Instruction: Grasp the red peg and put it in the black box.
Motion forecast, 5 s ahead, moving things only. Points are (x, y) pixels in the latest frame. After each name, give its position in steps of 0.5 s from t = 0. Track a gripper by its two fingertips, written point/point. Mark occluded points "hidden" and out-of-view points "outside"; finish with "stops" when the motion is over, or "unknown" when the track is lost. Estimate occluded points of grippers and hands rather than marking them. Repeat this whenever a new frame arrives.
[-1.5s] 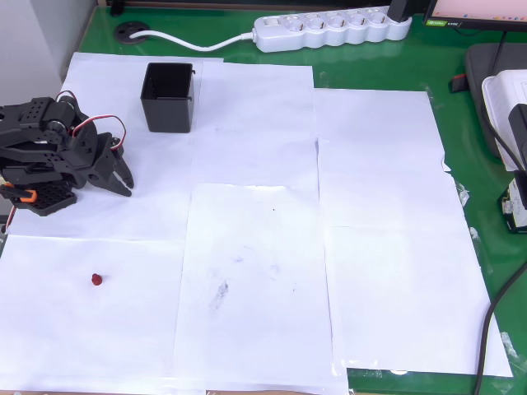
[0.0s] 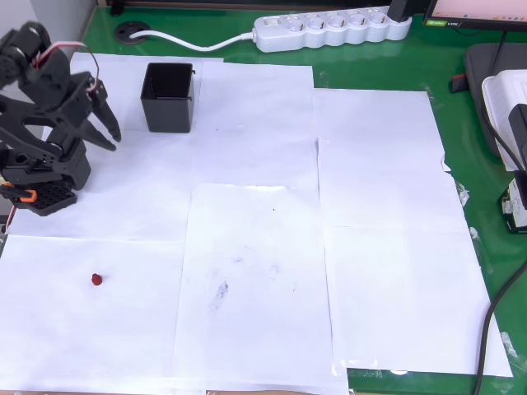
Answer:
black robot gripper: (114, 149)/(119, 141) (125, 191)/(132, 183) (135, 233)/(145, 226) (131, 265)/(141, 258) (127, 276)/(137, 269) (119, 265)/(129, 258) (129, 259)/(140, 252) (145, 256)/(155, 248) (154, 250)/(162, 242) (143, 256)/(152, 247) (116, 253)/(126, 245)

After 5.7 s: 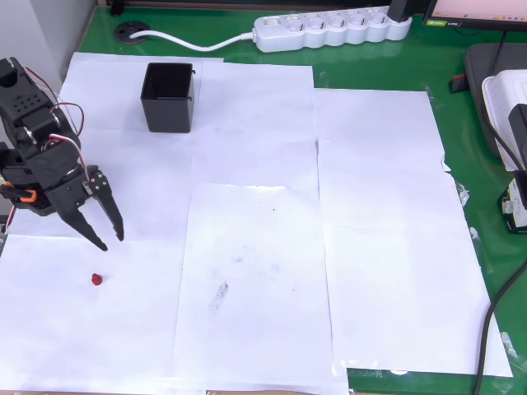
black robot gripper: (106, 250)/(121, 240) (102, 278)/(120, 269) (104, 291)/(130, 278) (97, 297)/(123, 285) (90, 302)/(115, 291) (96, 299)/(120, 288) (105, 291)/(128, 277) (104, 278)/(129, 262) (92, 276)/(118, 256) (82, 279)/(110, 256) (78, 285)/(107, 263)

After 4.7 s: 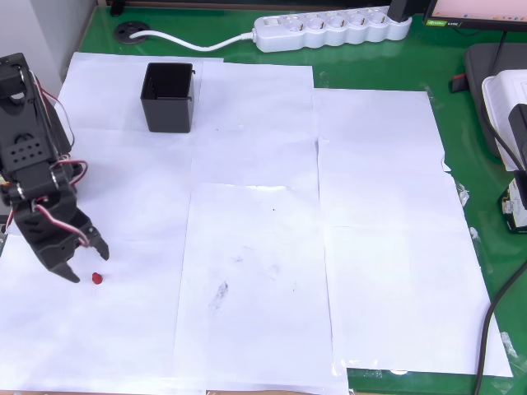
black robot gripper: (78, 281)/(107, 259) (77, 287)/(106, 265) (85, 288)/(111, 265) (89, 289)/(114, 266) (91, 289)/(115, 267) (91, 289)/(115, 267) (91, 289)/(115, 267) (94, 289)/(111, 273) (96, 290)/(108, 279) (98, 291)/(105, 283) (97, 291)/(105, 284)

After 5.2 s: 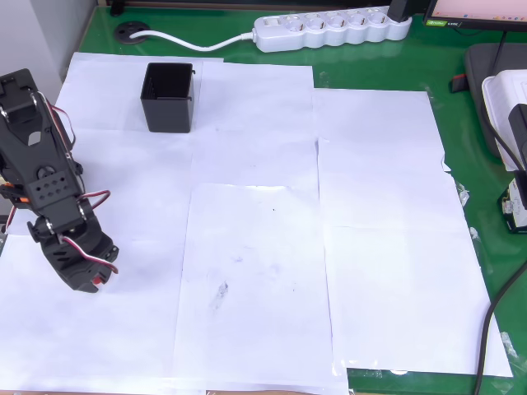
black robot gripper: (97, 290)/(105, 283) (97, 290)/(105, 283) (93, 275)/(100, 267) (87, 261)/(94, 254) (91, 260)/(101, 250) (87, 250)/(108, 230) (88, 259)/(111, 237) (89, 268)/(114, 244) (87, 276)/(114, 251) (81, 280)/(110, 256) (75, 285)/(106, 262)

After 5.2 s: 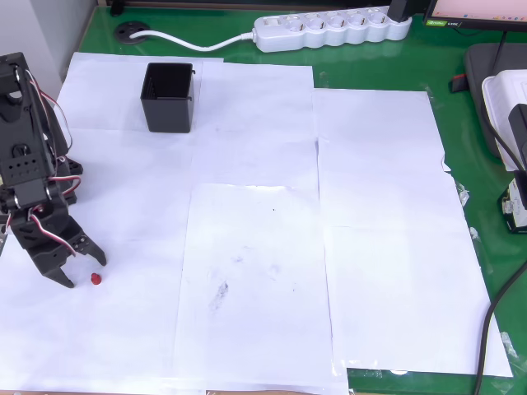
black robot gripper: (72, 286)/(105, 264) (80, 294)/(110, 270) (91, 293)/(104, 281) (90, 293)/(97, 286) (110, 259)/(117, 252) (124, 234)/(132, 225) (106, 258)/(112, 251) (94, 252)/(119, 224) (83, 265)/(116, 235) (72, 277)/(113, 247) (73, 280)/(101, 260)

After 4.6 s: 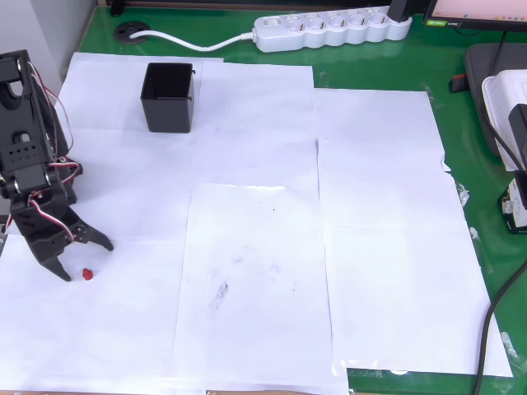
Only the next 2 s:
black robot gripper: (70, 280)/(112, 249) (73, 280)/(99, 262) (77, 281)/(86, 275) (73, 283)/(95, 271) (74, 284)/(100, 269)

